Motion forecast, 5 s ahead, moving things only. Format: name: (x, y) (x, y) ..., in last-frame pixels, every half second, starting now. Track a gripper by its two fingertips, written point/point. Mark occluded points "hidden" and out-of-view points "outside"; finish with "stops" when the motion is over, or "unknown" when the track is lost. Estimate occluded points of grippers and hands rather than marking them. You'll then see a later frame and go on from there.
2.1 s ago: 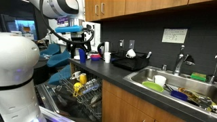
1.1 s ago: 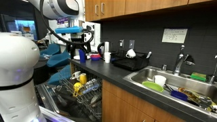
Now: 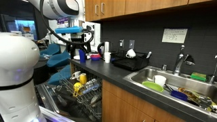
gripper: (86, 61)/(73, 60) (83, 59)/(71, 59) (74, 60)/(61, 62) (70, 60)/(59, 62) (64, 60)/(52, 62) (55, 63)/(42, 66) (50, 60)/(39, 65) (56, 53)/(46, 58) (59, 50)/(50, 55) (59, 51)/(50, 55) (59, 49)/(52, 53)

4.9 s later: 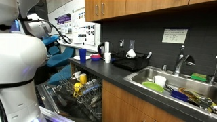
gripper: (59, 49)/(51, 54) (65, 44)/(58, 49) (68, 43)/(62, 49) (70, 43)/(64, 48) (73, 43)/(67, 48) (72, 44)/(66, 48) (72, 44)/(66, 48) (72, 44)/(66, 48) (72, 44)/(66, 48) (72, 44)/(66, 48) (70, 46)/(64, 51)

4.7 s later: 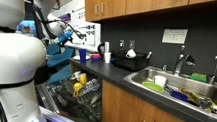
gripper: (72, 44)/(66, 48) (70, 47)/(64, 52) (70, 44)/(64, 50) (71, 44)/(65, 49) (71, 43)/(65, 47) (75, 48)/(68, 50) (76, 52)/(69, 55) (76, 51)/(69, 53) (77, 48)/(71, 50) (79, 48)/(73, 50) (80, 48)/(74, 50)

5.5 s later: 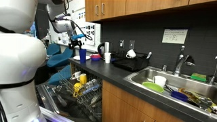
blue plastic cup: (83, 56) (83, 56) (83, 56) (82, 56) (81, 55) (77, 54) (71, 56) (66, 58) (66, 60) (67, 62) (68, 65)
gripper: (81, 50)/(74, 53) (81, 52)/(75, 54) (80, 53)/(75, 55) (79, 54)/(78, 54) (78, 53)/(78, 53) (74, 53)/(73, 53) (68, 53)/(68, 53) (63, 56)/(63, 57) (63, 57)/(63, 58) (64, 60)/(63, 61) (64, 63)/(64, 64)

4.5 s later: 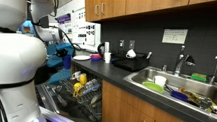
blue plastic cup: (67, 62) (68, 65) (69, 68) (70, 71) (70, 71) (70, 73) (71, 75) (72, 78) stops
gripper: (64, 60)/(63, 60) (64, 63)/(64, 63) (66, 67)/(66, 67) (67, 68)/(66, 69) (66, 69)/(66, 69) (66, 71)/(66, 71) (67, 73)/(66, 73) (69, 72)/(65, 74) (71, 70)/(63, 73) (68, 67)/(59, 70) (64, 68)/(55, 71)

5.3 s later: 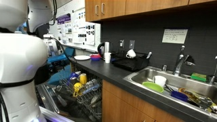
blue plastic cup: (72, 78) (72, 78) (72, 78) (72, 78) (72, 78) (72, 78) (73, 78) (75, 77) (77, 76) (79, 76) (82, 75)
wire dishwasher rack with mugs: (81, 86) (81, 86) (81, 86) (81, 86) (81, 86) (81, 86) (82, 86) (83, 85) (85, 85) (88, 84) (91, 83)
gripper: (64, 70)/(54, 73) (64, 76)/(53, 78) (64, 79)/(53, 80) (64, 81)/(53, 83) (64, 82)/(54, 83) (66, 82)/(56, 83) (67, 82)/(57, 83) (68, 83)/(58, 83) (71, 82)/(61, 83) (75, 80)/(66, 82) (78, 77)/(70, 79)

